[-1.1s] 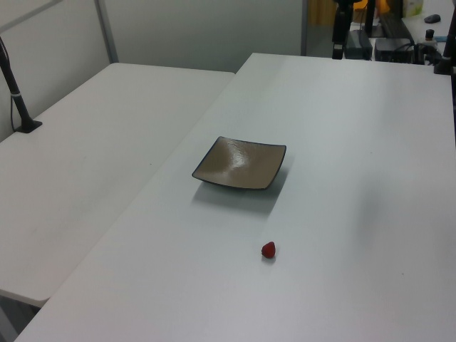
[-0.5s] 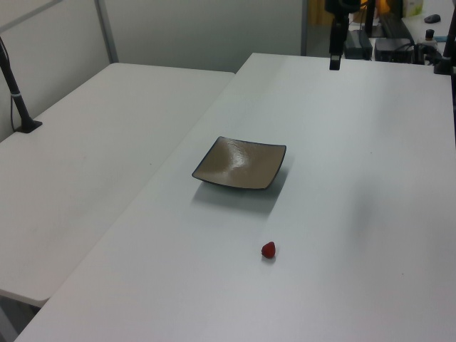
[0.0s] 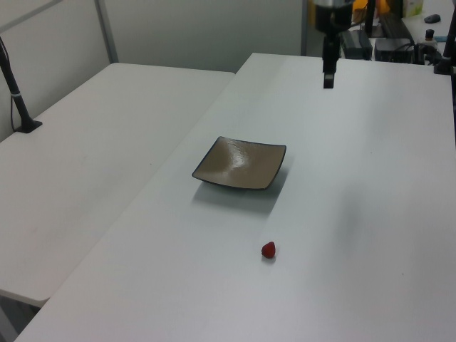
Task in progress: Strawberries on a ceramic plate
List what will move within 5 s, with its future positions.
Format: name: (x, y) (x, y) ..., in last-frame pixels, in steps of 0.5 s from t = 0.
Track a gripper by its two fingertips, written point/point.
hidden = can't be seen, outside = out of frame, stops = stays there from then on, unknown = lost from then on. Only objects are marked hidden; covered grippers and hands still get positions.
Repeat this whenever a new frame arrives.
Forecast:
red strawberry: (269, 250) (269, 250) (269, 250) (269, 250) (269, 250) (269, 250) (268, 250) (267, 249) (266, 247) (257, 204) (260, 137)
gripper: (330, 73)/(328, 89) (311, 106)/(312, 124) (284, 148)/(281, 168) (274, 180)/(272, 203) (272, 208)/(271, 233) (272, 224)/(273, 251) (272, 238)/(274, 257) (272, 245)/(274, 254) (271, 243)/(272, 252) (262, 204)/(263, 213) (266, 132)/(264, 139)

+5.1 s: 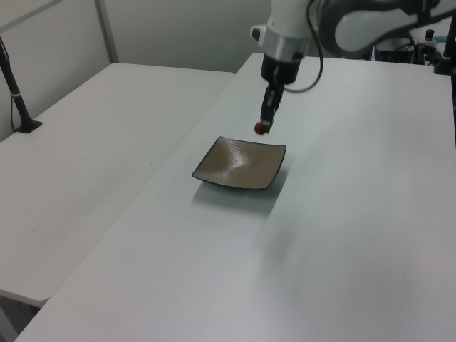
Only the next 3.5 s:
red strawberry: (261, 128) (260, 126) (247, 149) (234, 164) (233, 167) (238, 166) stops
gripper: (268, 126)/(265, 132) (268, 123)/(269, 129) (251, 145)/(251, 151) (240, 163)/(240, 169) (236, 160)/(235, 171) (244, 126)/(243, 145) (298, 65)/(295, 82) (340, 45)/(334, 57)

